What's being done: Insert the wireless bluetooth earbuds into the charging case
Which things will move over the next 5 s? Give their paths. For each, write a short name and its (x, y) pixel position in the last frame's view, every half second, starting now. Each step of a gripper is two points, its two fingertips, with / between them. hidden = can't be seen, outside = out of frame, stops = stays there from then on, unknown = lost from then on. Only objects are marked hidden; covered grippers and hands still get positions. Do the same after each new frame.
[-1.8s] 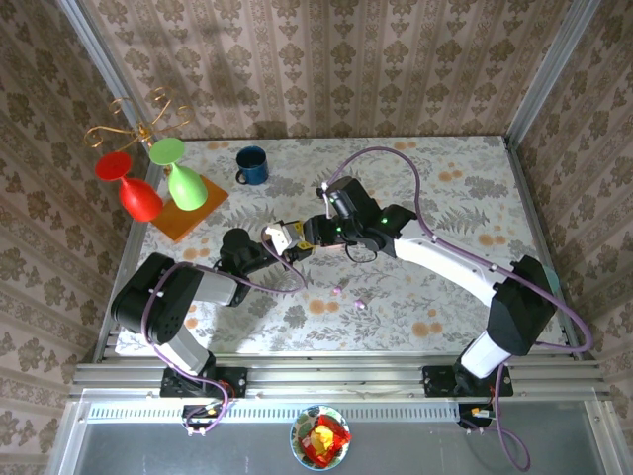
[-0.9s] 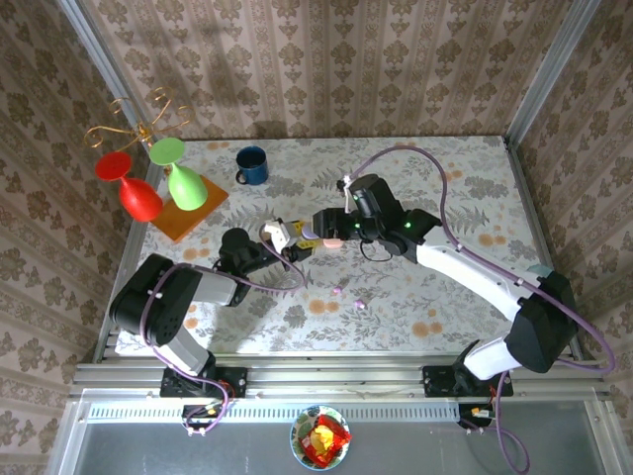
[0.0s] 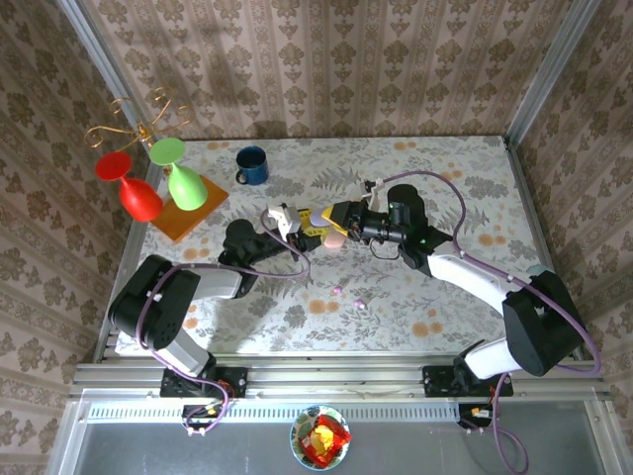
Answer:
lavender earbud case: (320, 218) (336, 219) (357, 247) (353, 255) (351, 259) (351, 258) (351, 258) (351, 258) (351, 258) (351, 258) hidden
pink-purple earbud case: hidden hidden (382, 231) (382, 231) (382, 231) (382, 231) hidden hidden (369, 222) (349, 234) (327, 255)
robot's left gripper: (323, 217)/(328, 227) (318, 209)/(331, 237) (309, 217)/(326, 249) (303, 221)/(322, 252) (302, 223)/(321, 253) (301, 224)/(320, 255) (301, 223)/(320, 253) (301, 222)/(320, 253) (295, 223)/(315, 253) (302, 235)/(315, 267) (307, 244)/(312, 274)
robot's right gripper: (325, 214)/(328, 219) (341, 216)/(346, 220) (361, 242)/(367, 246) (350, 251)/(356, 256) (359, 238)/(376, 242) (375, 233)/(396, 229) (377, 234)/(394, 231) (379, 235)/(392, 233) (373, 234)/(384, 230) (353, 241)/(360, 233) (334, 268)/(338, 258)

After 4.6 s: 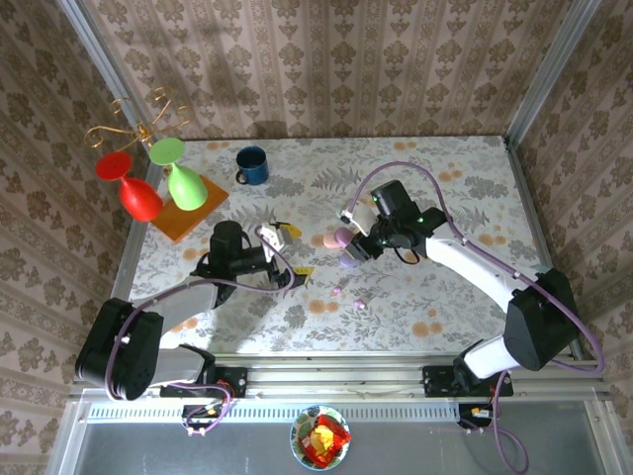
pink-purple earbud case: (344, 237) (322, 259) (315, 258) (313, 258) (312, 259) (312, 260) (312, 260) (313, 260) (311, 255) (311, 252) (306, 244)
robot's left gripper: (301, 235)/(313, 268) (308, 246)/(312, 276) (313, 252)/(314, 273) (314, 251)/(315, 271) (317, 257)/(317, 274) (317, 260)/(317, 273) (317, 261)/(317, 273) (317, 260)/(317, 271) (315, 255)/(316, 266) (315, 256)/(316, 268) (306, 242)/(309, 254)
robot's right gripper: (349, 247)/(355, 238) (330, 268)/(333, 257) (322, 267)/(324, 256) (321, 268)/(323, 258) (319, 266)/(321, 256) (320, 269)/(321, 259) (319, 271)/(323, 254) (321, 269)/(326, 245) (320, 261)/(328, 239) (323, 246)/(333, 225) (330, 247)/(343, 227)

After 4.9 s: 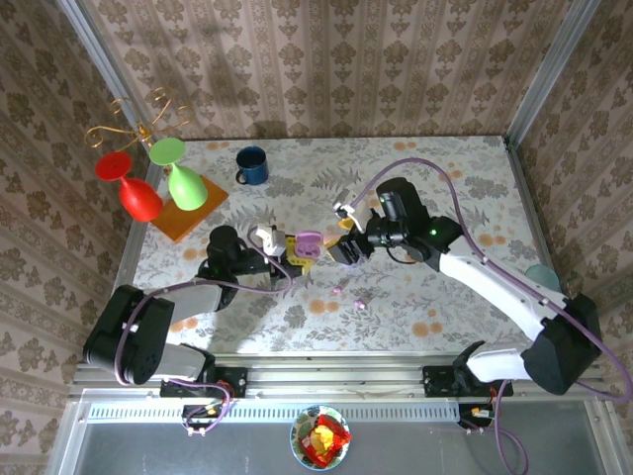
pink-purple earbud case: (308, 245) (301, 236) (296, 231) (296, 232) (296, 233) (296, 233) (296, 233) (296, 233) (296, 233) (298, 236) (303, 241)
robot's left gripper: (311, 248)/(313, 260) (300, 234)/(305, 245) (299, 233)/(304, 244) (298, 234)/(303, 245) (298, 235)/(303, 247) (298, 235)/(303, 247) (298, 235)/(303, 247) (298, 235)/(303, 247) (298, 235)/(303, 246) (298, 235)/(303, 246) (305, 243)/(309, 254)
robot's right gripper: (327, 246)/(339, 225) (347, 255)/(364, 250) (351, 295)/(369, 294) (346, 304)/(363, 302) (342, 311)/(358, 311) (349, 305)/(366, 305) (348, 302)/(361, 302) (350, 305)/(361, 305) (352, 305)/(358, 305) (359, 298)/(364, 298) (365, 276)/(369, 275)

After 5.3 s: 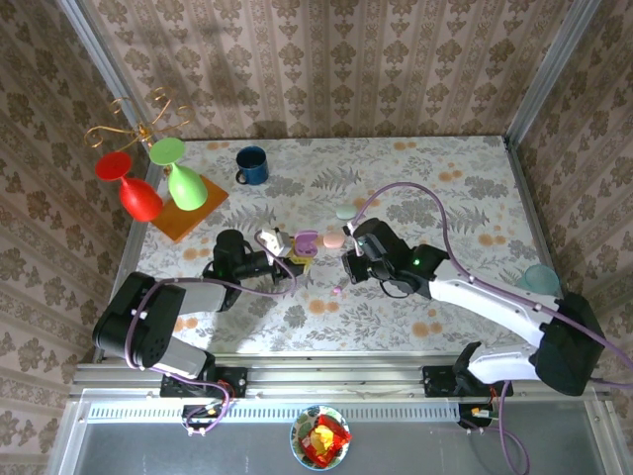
pink-purple earbud case: (306, 244) (312, 252) (314, 253) (314, 253) (309, 249) (303, 243) (297, 237) (296, 236) (295, 236) (283, 228) (253, 211)
pink-purple earbud: hidden (322, 256) (320, 256) (318, 257) (313, 252) (307, 246) (302, 240) (301, 240) (300, 239) (289, 232) (260, 214)
robot's left gripper: (308, 247)/(312, 258) (316, 257)/(318, 268) (316, 257)/(318, 269) (316, 257)/(318, 269) (316, 255)/(318, 267) (302, 241)/(306, 253) (299, 239)/(304, 250) (298, 238)/(303, 249) (298, 237)/(303, 249) (285, 230)/(292, 240) (255, 214)/(264, 222)
robot's right gripper: (347, 259)/(350, 258) (326, 256)/(328, 254) (323, 257)/(325, 254) (320, 256)/(322, 253) (316, 258)/(327, 247) (346, 256)/(360, 254) (332, 279)/(346, 279) (326, 280)/(341, 279) (329, 286)/(343, 286) (332, 285)/(349, 282) (322, 288)/(336, 279)

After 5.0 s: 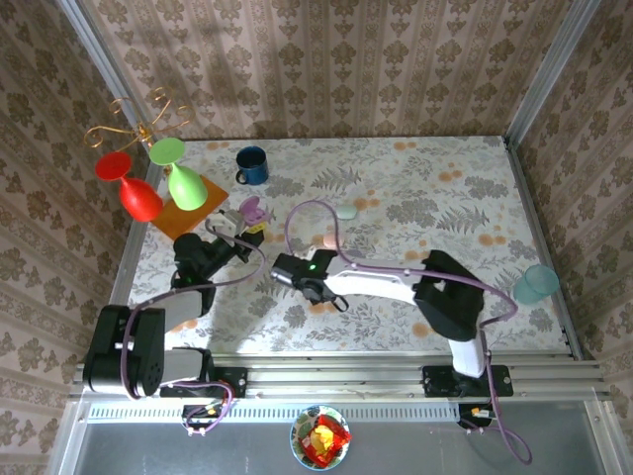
pink-purple earbud case: (253, 211) (247, 210) (247, 211) (247, 211) (248, 212) (256, 217) (280, 226) (290, 232) (300, 238) (308, 242) (307, 243)
pink-purple earbud: (260, 214) (254, 213) (254, 214) (254, 214) (255, 215) (262, 220) (284, 228) hidden hidden hidden hidden
robot's left gripper: (255, 214)/(265, 222) (249, 214)/(259, 221) (250, 215)/(260, 222) (250, 215)/(260, 222) (250, 215)/(260, 222) (254, 218)/(263, 225) (285, 230)/(292, 239) (307, 239)/(313, 251) stops
robot's right gripper: (321, 288)/(336, 279) (328, 294)/(336, 286) (332, 293)/(337, 287) (334, 290)/(339, 285) (335, 291)/(339, 287) (337, 280)/(342, 276) (324, 255)/(330, 254) (307, 247)/(311, 246) (304, 245)/(308, 244) (301, 245)/(307, 244) (301, 243)/(311, 241)

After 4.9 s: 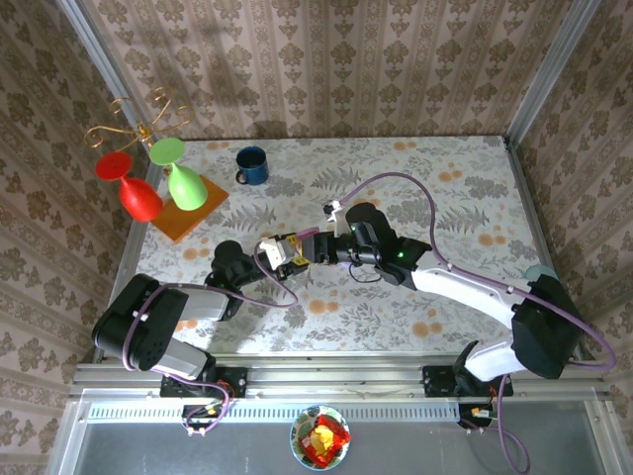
pink-purple earbud case: (308, 242) (307, 244) (305, 243) (304, 235) (307, 230) (315, 229) (342, 235) (368, 243) (375, 248) stops
robot's left gripper: (309, 241)/(315, 253) (309, 242)/(314, 254) (307, 240)/(312, 252) (307, 229)/(312, 240) (313, 225)/(318, 237) (307, 217)/(319, 240) (315, 233)/(333, 266) (331, 252)/(350, 282) (328, 246)/(349, 275) (282, 222)/(309, 249) (201, 230)/(237, 238)
robot's right gripper: (300, 245)/(310, 243) (302, 233)/(313, 229) (296, 231)/(308, 228) (313, 231)/(327, 232) (307, 224)/(310, 230) (310, 223)/(312, 226) (349, 229)/(353, 233) (372, 238)/(377, 243) (376, 234)/(389, 245) (404, 211)/(432, 218) (435, 226)/(472, 231)

